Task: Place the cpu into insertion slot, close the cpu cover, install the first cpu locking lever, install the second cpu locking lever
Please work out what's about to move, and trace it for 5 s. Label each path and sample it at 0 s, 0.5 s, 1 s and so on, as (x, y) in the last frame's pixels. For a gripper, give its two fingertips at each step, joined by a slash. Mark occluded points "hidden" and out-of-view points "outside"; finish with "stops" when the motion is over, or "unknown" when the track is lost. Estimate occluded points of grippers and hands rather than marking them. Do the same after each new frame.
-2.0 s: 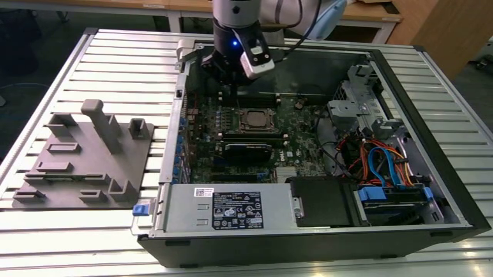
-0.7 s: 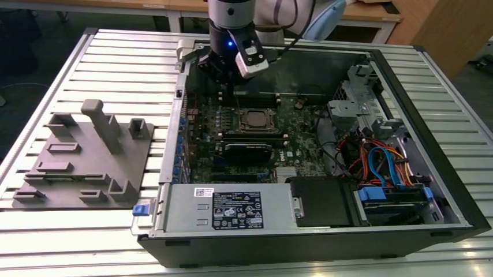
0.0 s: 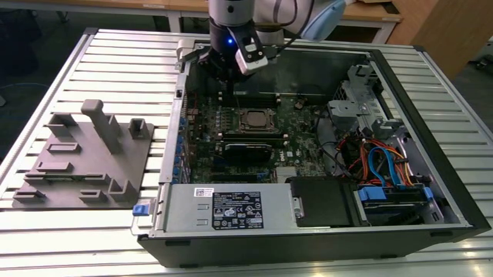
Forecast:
metal cpu locking lever: (237, 100) (238, 100) (238, 100) (239, 100) (239, 100) (239, 99) (240, 99) (240, 99) (241, 99) (242, 99) (250, 101)
gripper: (230, 98)/(230, 98) (230, 97)/(230, 97) (233, 97)/(233, 97) (234, 97)/(234, 97) (235, 97)/(235, 97) (236, 97)/(236, 97) (237, 97)/(237, 97) stops

